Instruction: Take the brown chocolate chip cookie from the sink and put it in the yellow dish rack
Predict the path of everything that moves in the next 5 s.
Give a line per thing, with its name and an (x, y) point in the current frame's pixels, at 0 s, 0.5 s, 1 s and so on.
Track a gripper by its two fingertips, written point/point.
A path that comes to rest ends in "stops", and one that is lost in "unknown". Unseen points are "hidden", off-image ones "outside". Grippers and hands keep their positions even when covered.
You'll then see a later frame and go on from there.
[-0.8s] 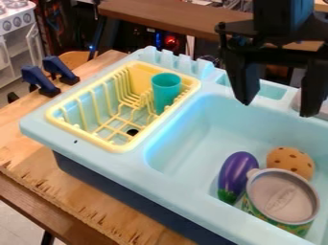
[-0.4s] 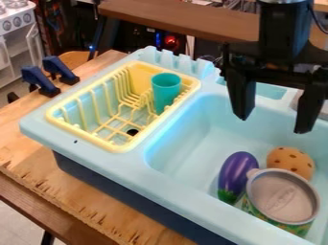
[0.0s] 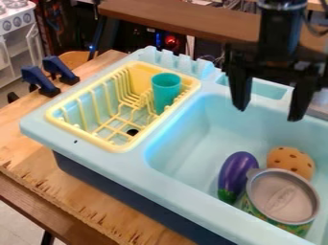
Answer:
brown chocolate chip cookie: (290, 164) (290, 164) (290, 164) (293, 155) (298, 140) (303, 125) (277, 109) (205, 89) (132, 70) (119, 90) (112, 114)
black robot gripper: (241, 110)/(293, 120) (248, 132)/(296, 145) (255, 155)/(299, 169) (262, 156)/(303, 171) (269, 145)/(307, 157) (276, 133)/(312, 143) (251, 118)/(285, 126) (178, 99)/(212, 104) (106, 80)/(139, 82) (96, 103)/(127, 102) (92, 124)/(120, 123)

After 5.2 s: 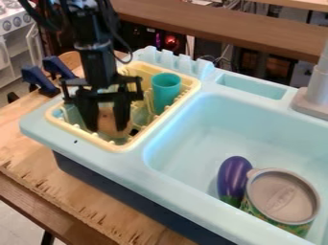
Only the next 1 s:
black robot gripper: (93, 131)/(121, 130) (107, 113)/(141, 113) (122, 94)/(161, 96)

